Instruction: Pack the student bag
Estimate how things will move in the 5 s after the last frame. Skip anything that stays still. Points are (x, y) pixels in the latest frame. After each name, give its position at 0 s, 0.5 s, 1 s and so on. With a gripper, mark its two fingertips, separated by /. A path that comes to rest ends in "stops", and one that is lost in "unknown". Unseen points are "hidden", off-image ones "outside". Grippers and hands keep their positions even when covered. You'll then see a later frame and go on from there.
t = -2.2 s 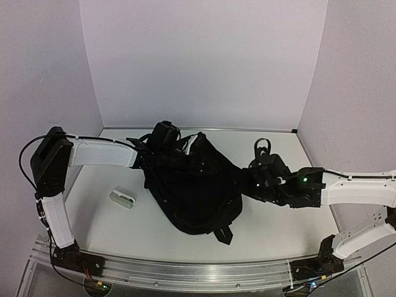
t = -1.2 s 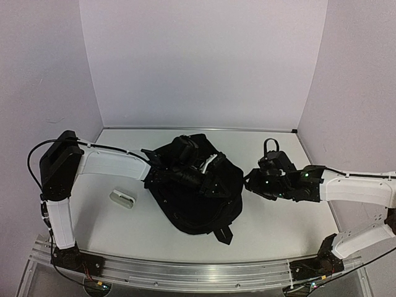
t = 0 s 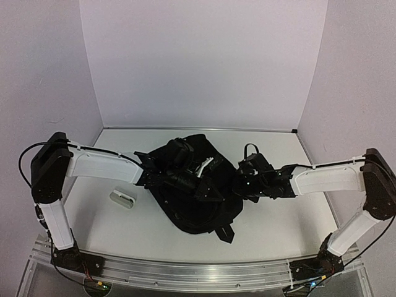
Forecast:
black backpack: (194, 184) (195, 180) (192, 178) (192, 178) (192, 179) (193, 177) (196, 174) (202, 169) (204, 168) stops
robot's left gripper: (222, 199)/(222, 199) (216, 191)/(216, 191) (233, 180)/(233, 180) (235, 184)/(235, 184) (235, 187)/(235, 187) (220, 192)/(220, 192) (207, 187)/(207, 187) (194, 177)/(194, 177) (189, 173)/(189, 173) (184, 175)/(184, 175) (181, 180)/(181, 180)
robot's right gripper: (234, 188)/(234, 188) (233, 177)/(233, 177) (241, 165)/(249, 171) (239, 180)/(245, 187) (233, 189)/(234, 189) (237, 184)/(237, 184) (240, 174)/(240, 174) (259, 163)/(259, 163) (262, 164)/(262, 164) (264, 165)/(264, 165) (268, 160)/(272, 163)

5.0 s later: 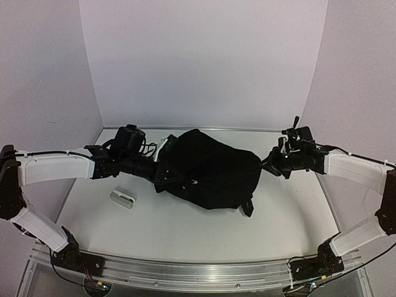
black backpack: (205, 170) (204, 175) (204, 175) (205, 176) (217, 181) (216, 184) stops
robot's left gripper: (182, 178)/(182, 178) (179, 167)/(190, 168) (144, 161)/(161, 156) (157, 163)/(158, 163) (185, 203)/(187, 204) (166, 164)/(182, 164) (179, 157)/(196, 165) (183, 169)/(188, 171) (185, 197)/(188, 198) (161, 177)/(176, 172) (165, 183)/(176, 177)
robot's right gripper: (263, 164)/(264, 166) (261, 165)/(271, 178) (245, 184)/(256, 194) (249, 183)/(249, 183) (253, 150)/(257, 152) (241, 128)/(254, 134) (221, 169)/(238, 172) (230, 182)/(232, 182) (230, 171)/(230, 171) (214, 154)/(227, 154) (198, 175)/(206, 173)

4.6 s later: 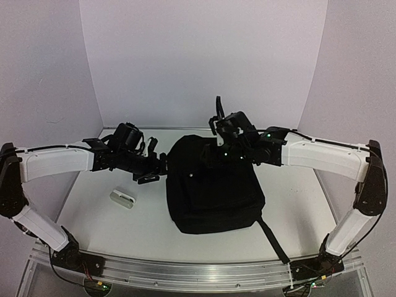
black backpack: (213, 186) (213, 186) (214, 186) (215, 186) (214, 187) (214, 190) (215, 196) (214, 196) (212, 196) (211, 196) (210, 193)
robot's left gripper: (159, 178)/(176, 171) (166, 184)/(178, 178) (173, 183)/(180, 180) (177, 181)/(177, 181) (173, 181)/(174, 180) (181, 197)/(181, 197) (189, 200)/(199, 203) (198, 177)/(216, 182) (197, 182)/(213, 188) (201, 186)/(202, 187) (198, 186)/(199, 186)
robot's right gripper: (204, 157)/(216, 155) (198, 180)/(206, 177) (197, 183)/(202, 181) (203, 178)/(203, 178) (251, 167)/(251, 167) (241, 156)/(241, 156) (226, 153)/(235, 154) (247, 163)/(266, 169) (248, 178)/(259, 183) (249, 183)/(251, 184) (247, 167)/(249, 167)

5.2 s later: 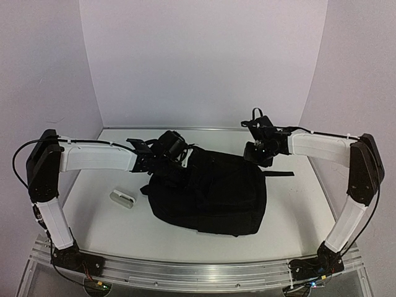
white and grey stapler: (123, 199) (123, 199) (123, 199) (123, 199) (123, 199) (123, 199) (123, 199) (124, 197) (127, 195) (128, 195) (127, 189)
robot's left gripper: (197, 187)/(198, 187) (196, 186)/(196, 186) (196, 186)/(196, 186) (197, 184)/(198, 184) (199, 182)/(204, 180) (161, 161)/(179, 153) (114, 201)/(133, 187) (113, 204)/(131, 191) (122, 189)/(136, 184) (121, 194)/(136, 190) (122, 199)/(128, 197)
robot's right gripper: (245, 158)/(255, 161) (213, 166)/(233, 167) (213, 185)/(230, 184) (227, 178)/(227, 178) (230, 170)/(230, 170) (228, 172)/(228, 172) (227, 173)/(227, 173) stops

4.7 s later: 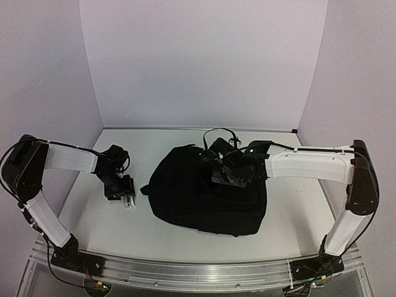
white and grey stapler: (128, 195) (127, 187) (169, 171) (200, 180) (212, 175) (217, 175) hidden hidden hidden hidden hidden
robot's left gripper: (120, 198)/(134, 195) (122, 196)/(129, 194) (168, 160)/(173, 157) (199, 185)/(203, 181) (211, 178)/(215, 173) (214, 180)/(223, 174) (188, 170)/(204, 165) (172, 170)/(189, 164) (177, 163)/(193, 157) (186, 166)/(200, 161) (194, 173)/(203, 170)
robot's right gripper: (226, 173)/(226, 173) (224, 173)/(224, 173) (223, 170)/(223, 170) (221, 170)/(221, 170) (220, 171)/(220, 171) (222, 170)/(222, 170) (221, 162)/(231, 166) (219, 172)/(225, 173) (215, 176)/(224, 178) (229, 146)/(238, 149) (217, 157)/(225, 160)

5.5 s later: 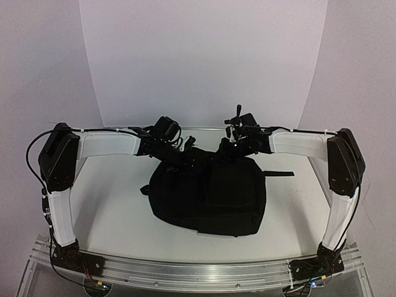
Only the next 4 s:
robot's left gripper: (198, 173)/(202, 172) (202, 160)/(210, 157) (202, 163)/(208, 159) (199, 160)/(204, 157) (198, 159)/(204, 156) (196, 159)/(203, 155) (181, 141)/(197, 134) (98, 149)/(112, 137) (65, 150)/(83, 139)
robot's right gripper: (215, 157)/(217, 158) (217, 161)/(217, 161) (213, 169)/(213, 169) (210, 182)/(210, 182) (208, 206)/(208, 206) (209, 219)/(211, 219) (206, 158)/(231, 164) (279, 146)/(299, 155) (312, 136)/(331, 147)

